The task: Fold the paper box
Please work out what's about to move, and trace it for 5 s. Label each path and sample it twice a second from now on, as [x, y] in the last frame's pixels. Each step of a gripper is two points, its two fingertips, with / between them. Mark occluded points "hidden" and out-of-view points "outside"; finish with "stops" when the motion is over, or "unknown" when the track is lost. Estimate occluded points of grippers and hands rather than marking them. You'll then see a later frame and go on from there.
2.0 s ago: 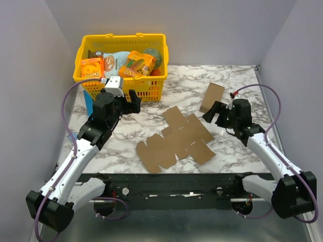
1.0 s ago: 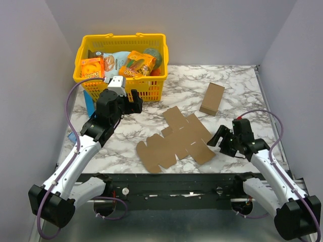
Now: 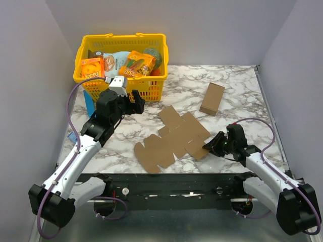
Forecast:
brown cardboard box blank: [172, 140] [174, 126] [178, 117] [167, 126] [168, 129] [171, 134] [172, 129] [170, 131] [168, 136] [168, 138] [172, 141]
robot's left gripper: [128, 99]/[144, 100] [135, 97]/[150, 101] [135, 92]/[146, 100] [144, 76]/[151, 87] [153, 90]/[157, 101] [155, 100]/[155, 103] [156, 103]/[156, 103] [159, 109]/[159, 109] [159, 113]/[159, 113] [160, 114]/[160, 114] [152, 103]/[162, 114]
robot's right gripper: [203, 147]/[206, 149] [204, 126]/[204, 126] [202, 114]/[202, 114] [200, 123]/[200, 123] [201, 126]/[201, 126] [200, 125]/[200, 125] [198, 120]/[202, 113] [198, 109]/[208, 99] [177, 114]/[180, 100] [172, 115]/[173, 108] [174, 117]/[174, 117]

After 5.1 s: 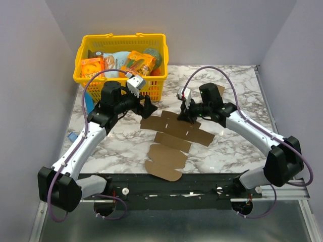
brown cardboard box blank: [173, 142] [174, 138] [173, 140] [171, 137] [168, 138] [165, 141] [165, 141] [165, 143] [165, 147] [169, 141] [172, 138]
robot's left gripper: [146, 98]/[157, 107] [138, 94]/[152, 101] [135, 99]/[150, 103] [145, 132]/[156, 133] [156, 140]/[161, 140] [162, 143]/[166, 143] [160, 142]/[169, 143] [143, 130]/[156, 130] [146, 114]/[160, 112] [136, 115]/[149, 113] [149, 106]/[160, 105]
robot's right gripper: [177, 119]/[177, 119] [181, 117]/[181, 117] [181, 121]/[181, 121] [184, 111]/[184, 111] [176, 115]/[176, 115] [171, 121]/[171, 121] [169, 124]/[169, 124] [173, 124]/[173, 124] [176, 126]/[176, 126] [179, 117]/[179, 117] [177, 115]/[177, 115]

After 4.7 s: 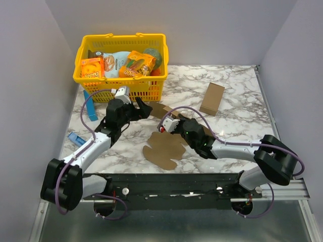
robot's left gripper: [139, 109]/[151, 108] [156, 107]/[167, 107] [165, 110]/[173, 110] [159, 105]/[168, 104] [168, 111]/[175, 110] [170, 115]/[177, 114] [164, 116]/[175, 115] [152, 116]/[164, 113] [161, 115]/[169, 111] [170, 112]/[171, 112] [169, 109]/[169, 109]
robot's right gripper: [178, 114]/[178, 114] [177, 116]/[177, 116] [177, 116]/[177, 116] [177, 116]/[177, 116] [177, 117]/[177, 117] [177, 118]/[177, 118] [177, 119]/[177, 119] [178, 116]/[178, 116] [178, 116]/[178, 116] [179, 116]/[179, 116] [181, 115]/[191, 107]

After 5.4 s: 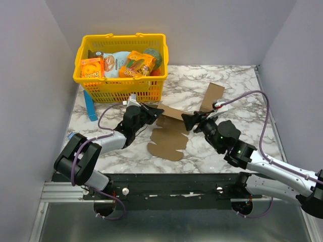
brown cardboard box blank: [170, 132] [170, 131] [170, 131] [170, 131] [171, 131] [171, 132] [171, 134] [172, 136] [173, 135] stops
robot's left gripper: [163, 110]/[163, 110] [161, 109]/[161, 109] [161, 110]/[161, 110] [161, 110]/[161, 110] [161, 110]/[161, 110] [160, 112]/[160, 112] [158, 113]/[158, 113] [158, 116]/[158, 116] [157, 119]/[161, 114] [146, 115]/[156, 110] [154, 113]/[162, 110]
robot's right gripper: [182, 114]/[193, 111] [186, 125]/[194, 130] [189, 117]/[195, 122] [185, 114]/[189, 118] [190, 116]/[194, 120] [182, 119]/[186, 124] [177, 115]/[182, 119] [176, 113]/[179, 116] [177, 115]/[178, 116] [179, 114]/[179, 115] [181, 114]/[181, 115]

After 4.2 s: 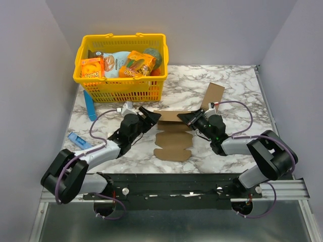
brown cardboard box blank: [174, 135] [175, 135] [176, 135] [177, 134] [178, 133] [179, 133] [180, 130] [181, 129] stops
robot's left gripper: [152, 121]/[160, 114] [151, 111]/[160, 108] [154, 114]/[163, 111] [157, 109]/[167, 106] [156, 113]/[162, 112] [162, 110]/[168, 109] [166, 110]/[172, 109] [173, 99]/[179, 98] [173, 103]/[179, 102] [176, 103]/[182, 101] [175, 109]/[181, 107]
robot's right gripper: [178, 115]/[179, 115] [179, 114]/[179, 114] [182, 115]/[182, 115] [184, 117]/[184, 117] [185, 118]/[185, 118] [186, 118]/[186, 119] [190, 113]/[191, 113] [195, 112]/[195, 112] stops

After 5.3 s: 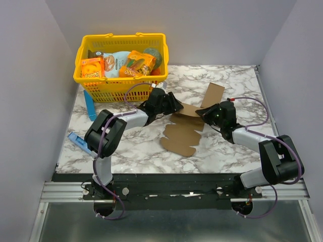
brown cardboard box blank: [182, 129] [183, 129] [185, 128] [186, 128] [187, 128] [187, 128] [191, 131] [193, 134] [195, 137] [195, 137] [199, 138]
robot's left gripper: [177, 109]/[183, 107] [181, 109]/[186, 108] [178, 111]/[186, 109] [164, 122]/[173, 120] [173, 119]/[179, 118] [183, 115]/[185, 115] [154, 114]/[164, 116] [145, 111]/[156, 111] [154, 105]/[164, 106] [165, 107]/[174, 109] [173, 115]/[179, 119]
robot's right gripper: [196, 112]/[197, 112] [198, 112]/[198, 112] [199, 112]/[199, 112] [199, 111]/[199, 112] [200, 111]/[200, 111] [200, 112]/[200, 112] [202, 114]/[203, 115] [204, 122]/[204, 123] [206, 122]/[206, 122] [206, 122]/[206, 122] [207, 120]/[207, 120]

